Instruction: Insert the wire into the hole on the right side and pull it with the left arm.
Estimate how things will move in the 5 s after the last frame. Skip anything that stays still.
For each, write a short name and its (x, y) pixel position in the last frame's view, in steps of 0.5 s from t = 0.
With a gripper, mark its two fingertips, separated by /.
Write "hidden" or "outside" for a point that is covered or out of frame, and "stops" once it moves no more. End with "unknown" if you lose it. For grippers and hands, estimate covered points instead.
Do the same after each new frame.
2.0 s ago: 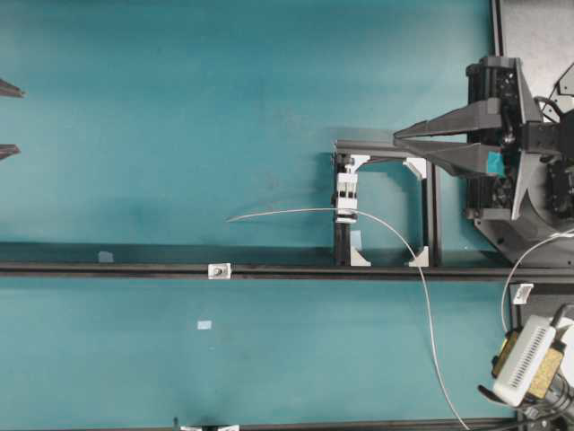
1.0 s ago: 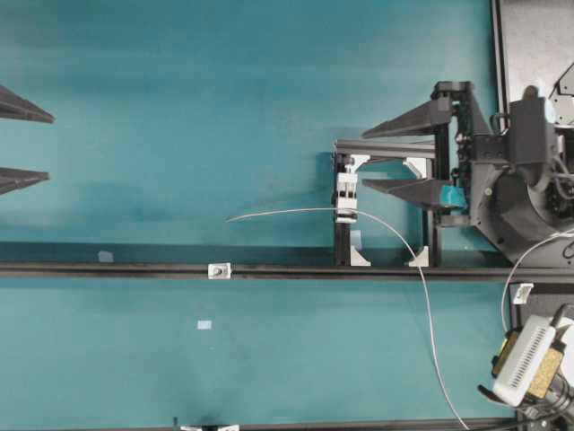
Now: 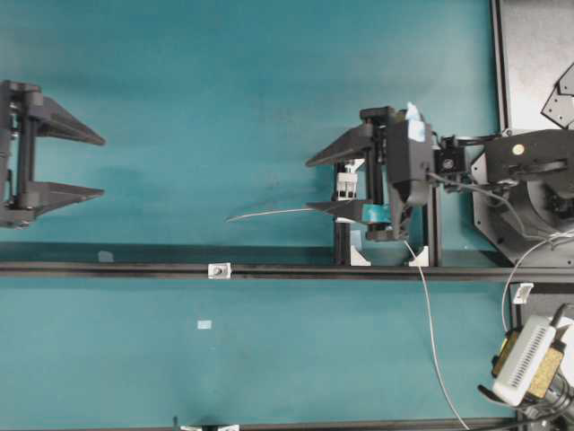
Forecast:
thin white wire: (406, 244) (406, 244) (406, 244) (406, 244) (406, 244) (406, 244) (406, 243) (404, 241) (394, 241) (386, 248) (398, 260)
robot's left gripper: (105, 139)/(103, 200) (126, 148)/(126, 206) (128, 148)/(128, 206) (128, 148)/(128, 206) (128, 148)/(128, 206) (128, 148)/(128, 206) (128, 148)/(128, 206) (131, 148)/(131, 206) (139, 146)/(139, 204) (138, 135)/(137, 197) (140, 166)/(134, 228)
robot's right gripper: (314, 208)/(314, 161) (293, 218)/(294, 172) (276, 222)/(278, 178) (267, 224)/(269, 181) (263, 223)/(265, 181) (263, 208)/(264, 194) (264, 202)/(264, 201) (262, 199)/(262, 198) (272, 191)/(272, 190) (283, 186)/(283, 185) (292, 205)/(292, 203)

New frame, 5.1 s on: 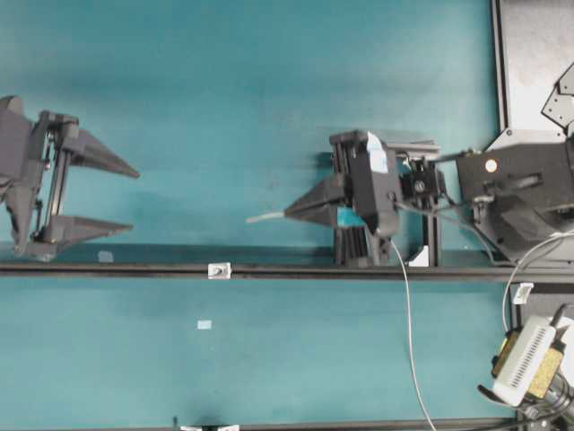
thin white wire: (401, 262) (407, 282) (411, 299) (401, 310) (392, 312) (391, 312) (389, 312) (387, 312) (384, 313) (379, 313) (370, 313)
robot's left gripper: (138, 172)/(130, 234) (135, 201)/(122, 262) (148, 213)/(134, 274) (164, 223)/(152, 277) (175, 230)/(163, 282) (182, 233)/(170, 284) (183, 232)/(172, 284) stops
robot's right gripper: (292, 214)/(292, 213) (299, 243)/(299, 241) (300, 266)/(300, 264) (291, 276)/(291, 275) (285, 271)/(286, 270) (284, 269)/(284, 268) (281, 271)/(281, 269) (280, 272)/(280, 270) (277, 273)/(277, 271) (273, 274)/(273, 272) (267, 274)/(267, 273)

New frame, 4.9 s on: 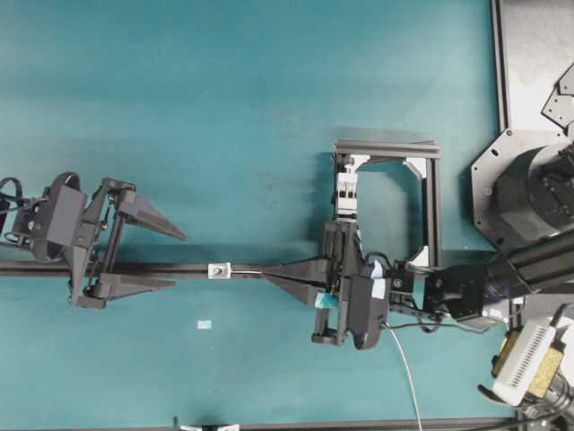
thin white wire: (375, 313) (354, 313) (341, 314) (331, 314) (329, 314) stops
robot's left gripper: (185, 236)/(172, 288) (186, 237)/(173, 290) (187, 238)/(175, 290) (191, 241)/(179, 293) (197, 244)/(186, 294) (203, 248)/(194, 298) (214, 254)/(206, 300) (216, 258)/(209, 297) (207, 277)/(207, 277) stops
robot's right gripper: (268, 274)/(269, 273) (258, 273)/(258, 272) (247, 273)/(247, 272) (242, 273)/(243, 271) (240, 274)/(240, 272) (240, 273)/(240, 272) (240, 273)/(240, 272) (240, 273)/(240, 271) (240, 273)/(240, 271) (239, 273)/(240, 271) (238, 279)/(241, 264)

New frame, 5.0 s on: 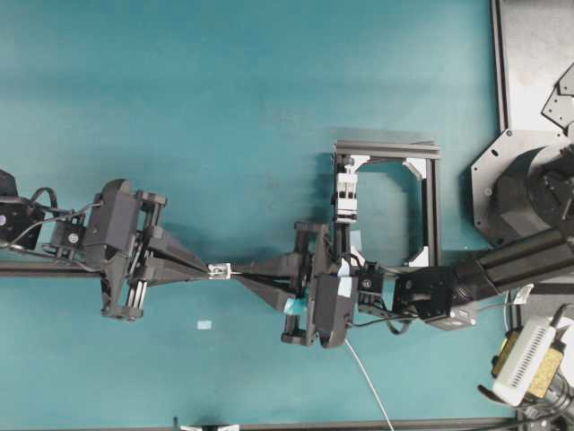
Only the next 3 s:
thin white wire: (326, 315) (325, 316) (312, 317) (291, 306) (279, 299) (275, 296) (273, 294)
robot's left gripper: (207, 275)/(207, 275) (206, 275)/(206, 275) (190, 270)/(190, 270) (148, 261)/(148, 261) (118, 259)/(118, 259) (94, 256)/(94, 256) (95, 251)/(91, 264)
robot's right gripper: (238, 279)/(241, 264) (235, 304)/(243, 248) stops

